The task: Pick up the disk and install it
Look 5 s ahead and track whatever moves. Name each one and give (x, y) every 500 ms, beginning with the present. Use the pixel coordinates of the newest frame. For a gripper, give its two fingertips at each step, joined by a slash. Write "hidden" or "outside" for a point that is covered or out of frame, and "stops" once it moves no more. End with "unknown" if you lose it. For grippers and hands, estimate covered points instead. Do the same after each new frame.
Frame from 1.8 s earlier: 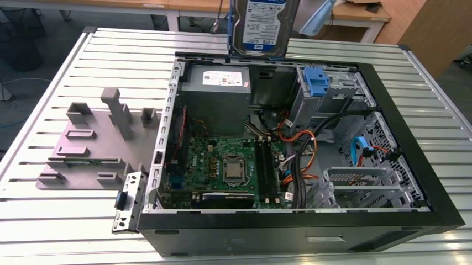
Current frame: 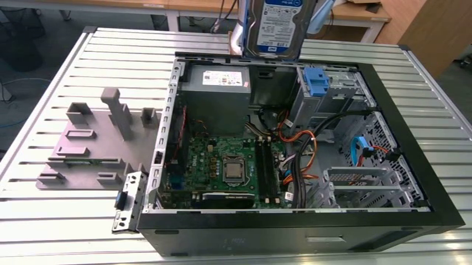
hard disk in blue caddy: (278, 21) (280, 23) (282, 25) (283, 27) (285, 30) (286, 33) (287, 36) (288, 38) (289, 41) (290, 43) (291, 46)
gripper: outside outside outside outside outside/(293, 2) outside/(294, 4) outside/(295, 7) (295, 1)/(296, 10) (296, 4)/(297, 14) (297, 7)/(299, 17) (299, 10)/(300, 20)

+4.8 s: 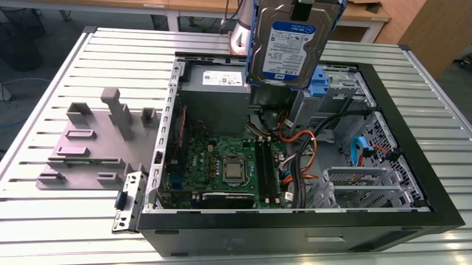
hard disk in blue caddy: (291, 45) (292, 49) (294, 52) (295, 55) (296, 58) (298, 62) (299, 65) (301, 69) (302, 72) (304, 76) (305, 80)
gripper: (298, 9)/(299, 19) (300, 12)/(301, 22) (301, 15)/(302, 26) (302, 18)/(303, 29) (304, 22)/(305, 33) (305, 25)/(306, 36) (307, 29)/(308, 40) (309, 33)/(309, 45) (310, 37)/(311, 49) (312, 41)/(312, 53) (313, 45)/(313, 58)

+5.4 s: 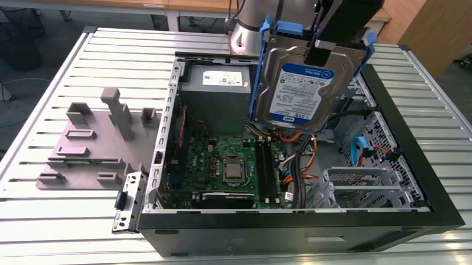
hard disk in blue caddy: (306, 83) (308, 88) (310, 92) (312, 96) (313, 101) (314, 104) (314, 107) (313, 109) (312, 112) (311, 114) (310, 116)
gripper: (315, 48)/(315, 61) (316, 53)/(316, 67) (318, 58)/(318, 72) (320, 63)/(320, 78) (322, 68)/(321, 83) (323, 71)/(322, 87) (323, 75)/(322, 90) (323, 78)/(321, 93) (322, 81)/(320, 96) (321, 84)/(319, 99) (320, 85)/(318, 101)

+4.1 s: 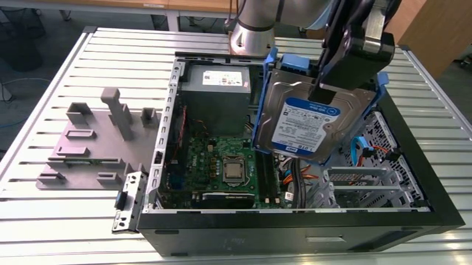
gripper: (321, 81)/(320, 97) (320, 84)/(319, 99) (319, 86)/(318, 101) (319, 86)/(318, 102) (318, 87)/(317, 103) stops

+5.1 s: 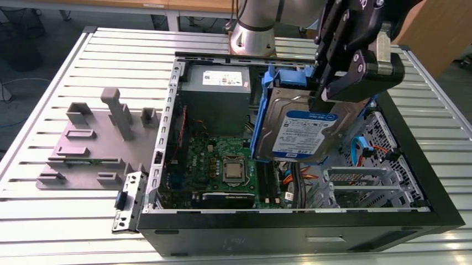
hard disk in blue caddy: (310, 121) (314, 122) (321, 123) (327, 123) (333, 124) (336, 124) (338, 123) (339, 123) (340, 122) (346, 123) (353, 123)
gripper: (316, 90)/(319, 107) (320, 91)/(324, 107) (327, 91)/(331, 108) (333, 92)/(337, 108) (339, 93)/(343, 109) (342, 93)/(347, 110) (343, 93)/(348, 109) (343, 92)/(348, 108) (344, 92)/(349, 108) (350, 93)/(355, 109) (359, 93)/(364, 109)

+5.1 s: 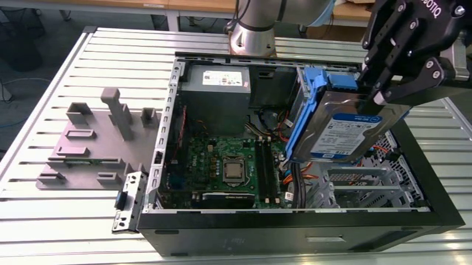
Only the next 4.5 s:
hard disk in blue caddy: (355, 123) (363, 123) (369, 124) (374, 124) (376, 128) (378, 131) (380, 132) (381, 134) (384, 136) (389, 136)
gripper: (360, 93)/(366, 109) (368, 93)/(374, 109) (376, 94)/(382, 109) (380, 94)/(387, 110) (382, 98)/(389, 114) (384, 101)/(391, 118) (385, 103)/(392, 120) (387, 106)/(394, 123) (390, 106)/(397, 123) (396, 106)/(404, 123)

